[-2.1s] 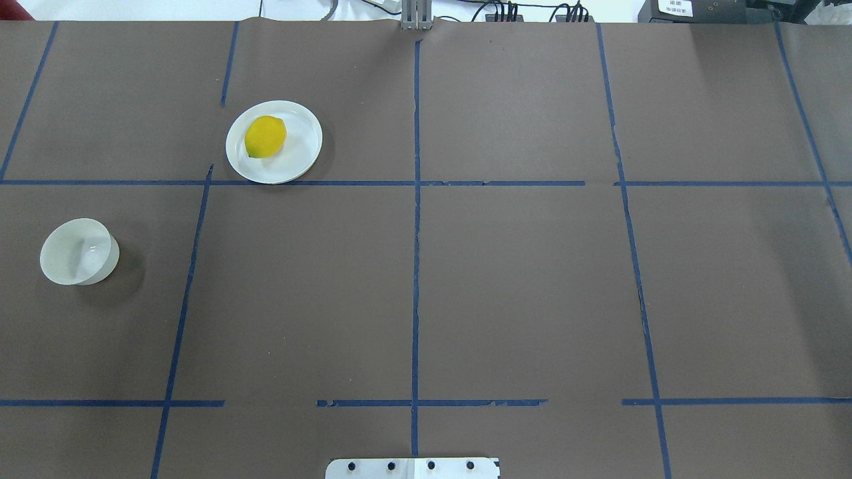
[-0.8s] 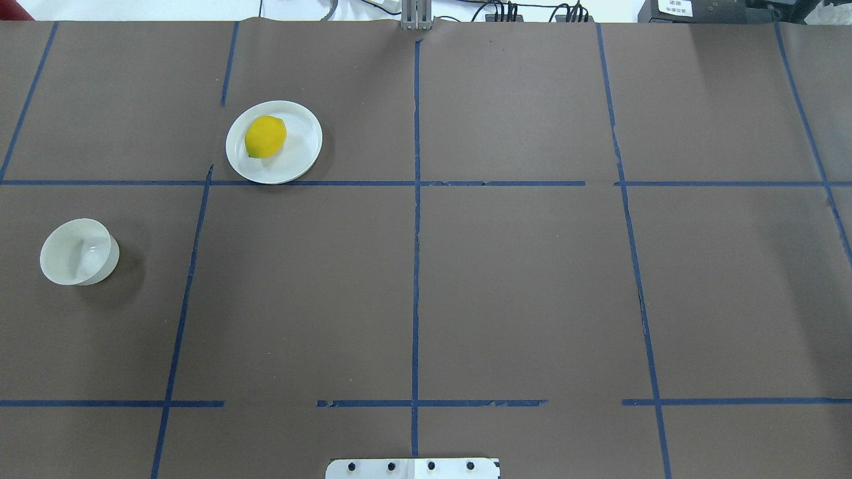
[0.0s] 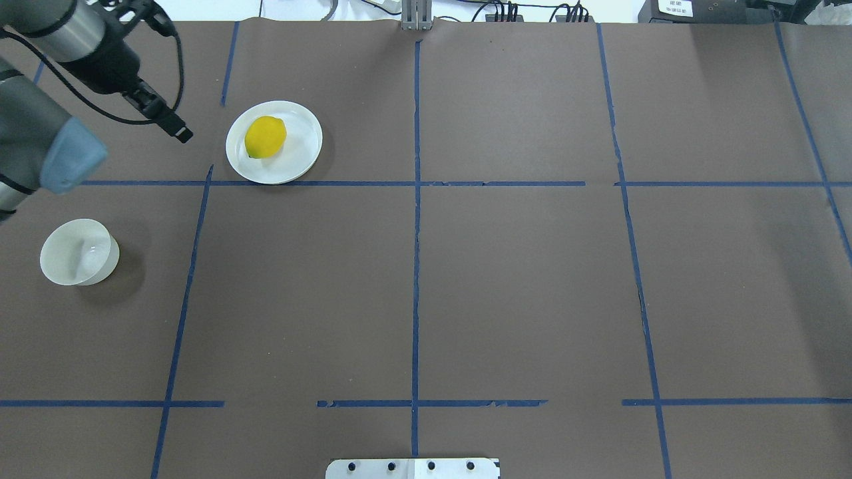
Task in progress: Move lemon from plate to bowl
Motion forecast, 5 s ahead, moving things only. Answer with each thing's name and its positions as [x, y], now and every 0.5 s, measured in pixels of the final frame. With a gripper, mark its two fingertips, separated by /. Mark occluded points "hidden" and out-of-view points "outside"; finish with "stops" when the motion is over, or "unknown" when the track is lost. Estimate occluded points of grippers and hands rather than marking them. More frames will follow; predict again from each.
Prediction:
yellow lemon: [265, 137] [265, 137] [265, 137] [265, 137] [257, 132] [246, 126] [181, 167] [86, 233] [73, 248] [72, 255] [75, 258]
black robot gripper: [186, 138]/[170, 125] [257, 138]/[241, 125] [274, 143]/[254, 129] [283, 147]/[257, 130] [277, 143]/[250, 126] [266, 138]/[239, 119] [202, 180]/[174, 162] [110, 248]/[80, 231] [98, 262]/[68, 244] outside outside

